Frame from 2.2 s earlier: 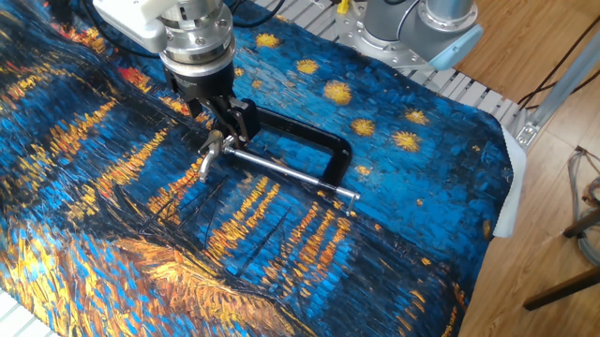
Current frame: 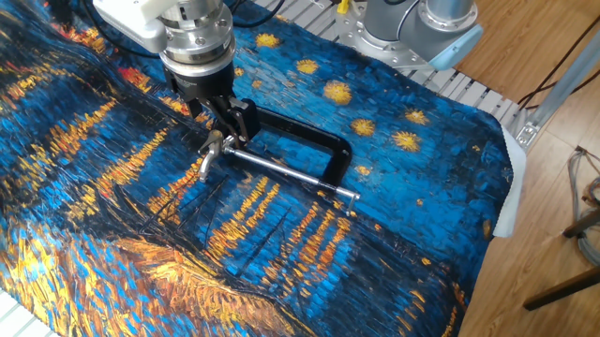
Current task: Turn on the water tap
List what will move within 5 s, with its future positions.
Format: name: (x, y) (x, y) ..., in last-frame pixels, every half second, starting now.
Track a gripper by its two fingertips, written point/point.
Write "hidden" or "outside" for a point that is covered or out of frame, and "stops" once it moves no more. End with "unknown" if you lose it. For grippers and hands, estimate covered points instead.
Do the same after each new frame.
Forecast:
gripper: (240, 139)/(199, 112) (219, 133)/(218, 133) (210, 145)/(209, 145) (207, 147)/(207, 147) (206, 147)/(206, 147) (207, 148)/(206, 148) (208, 148)/(208, 148) (204, 144)/(204, 144) (186, 152)/(186, 151) (179, 158)/(178, 158) (184, 160)/(184, 159)

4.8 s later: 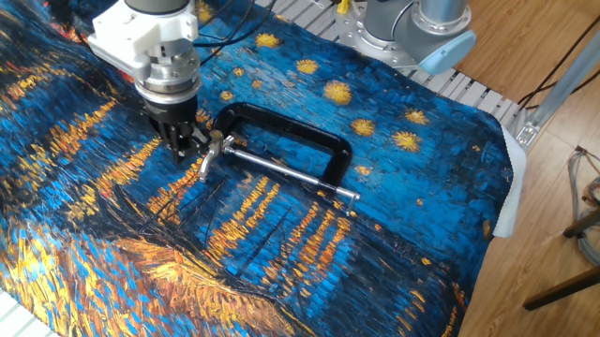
gripper: (180, 160)/(180, 159) (187, 160)/(186, 160) (191, 160)/(191, 160) (195, 162)/(195, 161) (198, 163)/(198, 163) (193, 161)/(193, 161) (184, 155)/(184, 155) (187, 153)/(186, 153) (192, 156)/(191, 156) (196, 160)/(196, 160) (202, 164)/(202, 163)

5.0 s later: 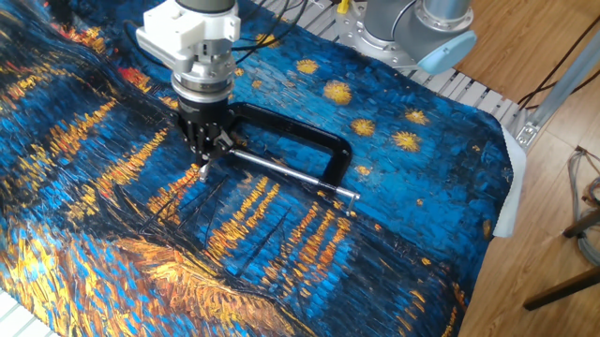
gripper: (202, 164)/(202, 163) (213, 164)/(212, 164) (217, 164)/(217, 164) (206, 161)/(205, 161) (198, 155)/(197, 155) (205, 154)/(204, 154) (214, 154)/(213, 154) (222, 154)/(222, 154) (227, 153)/(226, 152) stops

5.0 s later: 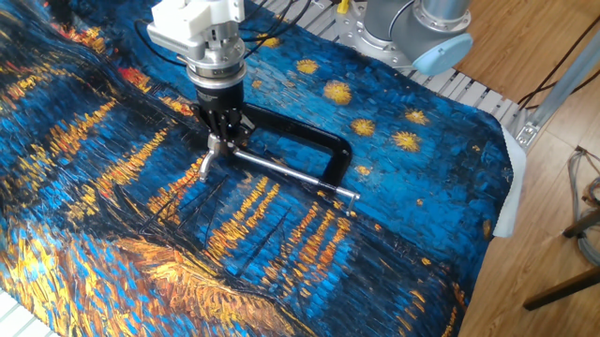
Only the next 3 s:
gripper: (230, 152)/(229, 152) (228, 152)/(228, 152) (222, 144)/(221, 144) (208, 121)/(208, 121) (198, 136)/(197, 135) (189, 152)/(189, 152) (186, 154)/(186, 154)

